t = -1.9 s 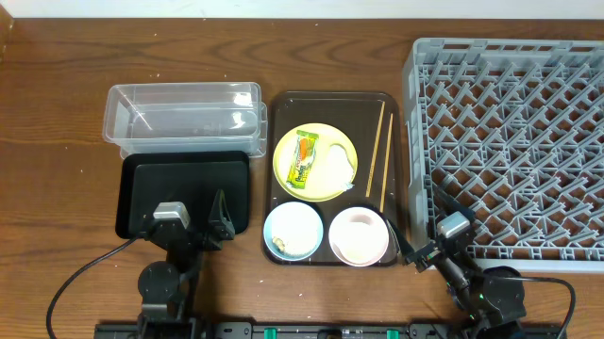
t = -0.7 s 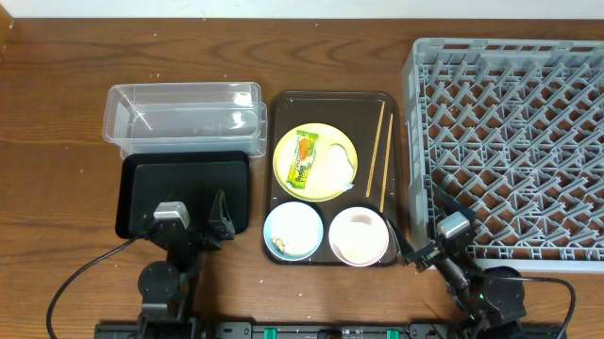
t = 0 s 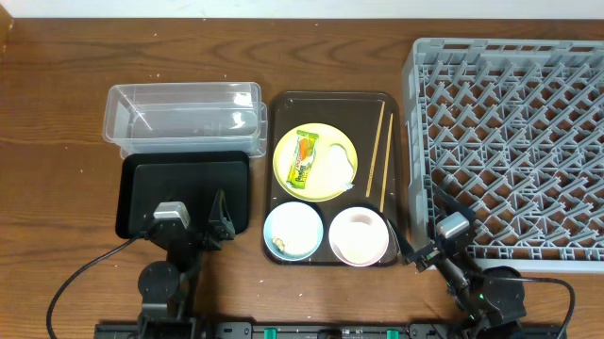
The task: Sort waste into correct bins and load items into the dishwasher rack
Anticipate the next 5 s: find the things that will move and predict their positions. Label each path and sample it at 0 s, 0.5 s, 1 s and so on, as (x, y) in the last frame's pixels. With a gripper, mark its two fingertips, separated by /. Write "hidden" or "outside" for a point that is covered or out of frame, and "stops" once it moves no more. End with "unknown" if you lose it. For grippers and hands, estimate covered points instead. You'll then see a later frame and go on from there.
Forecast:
white cup: (359, 238) (359, 238) (359, 238) (359, 238) (359, 238) (358, 237) (355, 230) (335, 191) (336, 190) (336, 190) (386, 178)
robot's left gripper: (174, 194)/(220, 191) (175, 193)/(221, 191) (200, 190)/(244, 198) (239, 173)/(281, 171) (292, 223)/(335, 238) (331, 235)/(360, 247) (341, 234)/(343, 235) (311, 185)/(313, 184) (315, 190)/(316, 190) stops
robot's right gripper: (390, 219)/(434, 192) (390, 218)/(434, 192) (390, 218)/(434, 192) (390, 218)/(434, 192) (415, 201)/(462, 192) (424, 203)/(475, 193) (417, 177)/(465, 162) (378, 187)/(404, 164) (335, 218)/(336, 170) (331, 217)/(334, 180) (338, 205)/(341, 179)

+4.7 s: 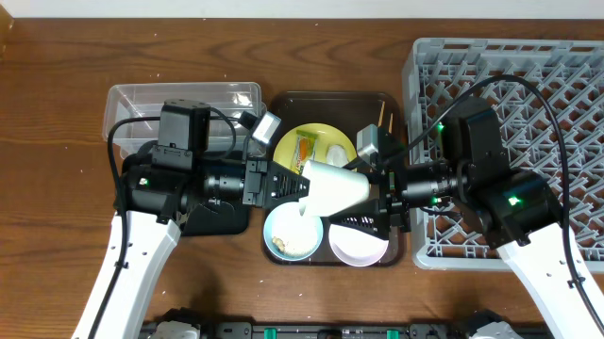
white cup: (335, 189) (420, 171) (473, 172) (478, 201) (475, 205) stops
light blue bowl: (293, 231) (293, 231) (293, 231) (293, 231) (293, 231) (293, 231) (293, 231) (292, 229) (292, 228) (290, 228) (280, 212)
pink bowl: (359, 236) (359, 236) (359, 236) (359, 236) (359, 236) (359, 236) (347, 219) (348, 218) (349, 217) (358, 218) (354, 218)
rice and food scraps: (292, 233) (292, 233) (292, 233) (292, 233) (292, 233) (292, 233) (292, 233) (291, 231) (291, 230) (290, 230) (280, 214)
robot's left gripper: (314, 188)/(314, 188) (309, 188)/(317, 189) (288, 194)/(306, 190) (285, 196)/(305, 192) (278, 200)/(305, 198) (293, 208)/(323, 212) (308, 220)/(324, 221) (303, 217)/(324, 217) (293, 204)/(318, 204) (303, 213)/(322, 213) (309, 217)/(310, 217)
robot's right gripper: (331, 217)/(334, 179) (371, 179)/(383, 159) (484, 197)/(512, 208) (460, 197)/(496, 212) (446, 158)/(490, 170) (424, 150)/(466, 151) (419, 153)/(460, 151) stops

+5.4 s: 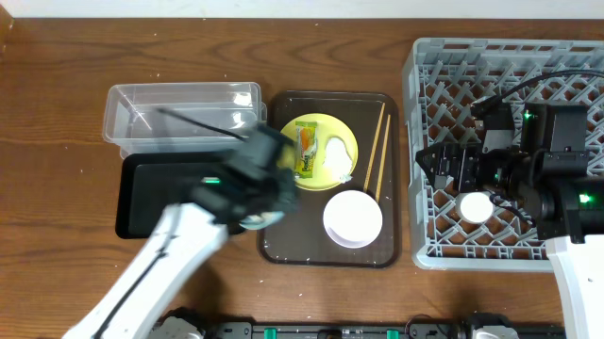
light blue bowl: (258, 200) (231, 182) (226, 181) (221, 180) (232, 191) (260, 207) (284, 220) stops
green and orange snack wrapper: (306, 149) (306, 149) (306, 149) (306, 149) (306, 149) (306, 149) (306, 149) hidden (305, 150) (292, 144) (240, 129)
rice and food scraps: (258, 202) (217, 196) (208, 201) (203, 202) stops
robot's left gripper: (282, 191)/(284, 191) (235, 168)/(235, 168) (222, 159)/(222, 159) (213, 167)/(213, 167) (214, 173)/(214, 173) (275, 205)/(276, 205) (298, 224)/(314, 224) (289, 161)/(319, 164) (293, 152)/(305, 154) (294, 118)/(295, 118) (218, 113)/(244, 109)

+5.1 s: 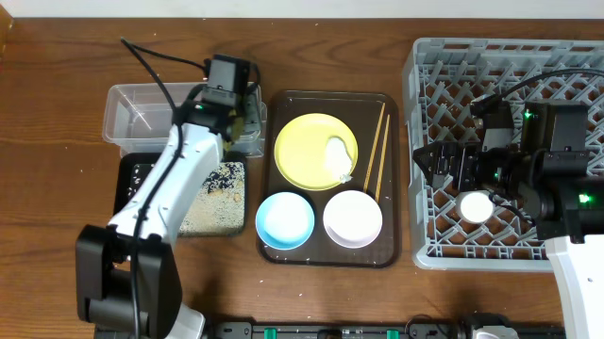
green and orange snack wrapper: (233, 127) (228, 124) (223, 121) (223, 121) (223, 121) hidden hidden hidden (210, 122) stops
crumpled white napkin: (337, 159) hidden hidden (331, 163) hidden hidden (243, 119) stops
robot's left gripper: (225, 113)/(251, 108) (307, 145)/(332, 152) (327, 157)/(328, 158) (317, 147)/(343, 155) (324, 165)/(325, 165) (243, 104)/(249, 103) (213, 117)/(251, 113) (174, 131)/(229, 132) (138, 148)/(199, 145) (152, 177)/(203, 173) (152, 191)/(200, 184)

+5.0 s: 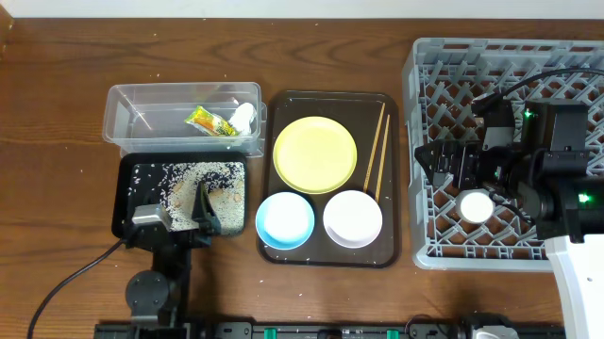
pink bowl: (352, 218) (352, 218) (352, 218) (352, 218) (351, 219) (364, 204) (451, 130) (551, 110) (519, 131) (500, 148) (485, 162)
robot's right gripper: (417, 152)/(463, 151) (417, 152)/(463, 151) (417, 150)/(462, 150) (360, 187)/(391, 177) (360, 210)/(380, 203) (380, 208)/(380, 208) (519, 129)/(519, 129) (571, 132)/(571, 132) (510, 136)/(534, 141) (423, 130)/(452, 131) (311, 209)/(327, 198)

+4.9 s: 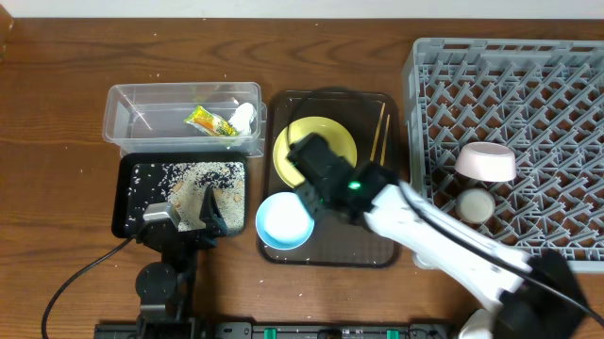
light blue bowl: (285, 220) (294, 235) (385, 125) hidden hidden (576, 146) (538, 146) (535, 147) stops
yellow plate: (314, 155) (314, 155) (314, 155) (314, 155) (314, 155) (314, 155) (314, 155) (314, 155) (313, 158) (372, 134) (447, 99)
robot's right gripper: (307, 196)/(328, 183) (319, 221)/(319, 221) (442, 117)/(442, 117) outside outside (572, 141)/(586, 142) (505, 109)/(529, 107) (355, 155)/(372, 151) (346, 176)/(355, 176) (369, 151)/(369, 151) (555, 74)/(555, 74)

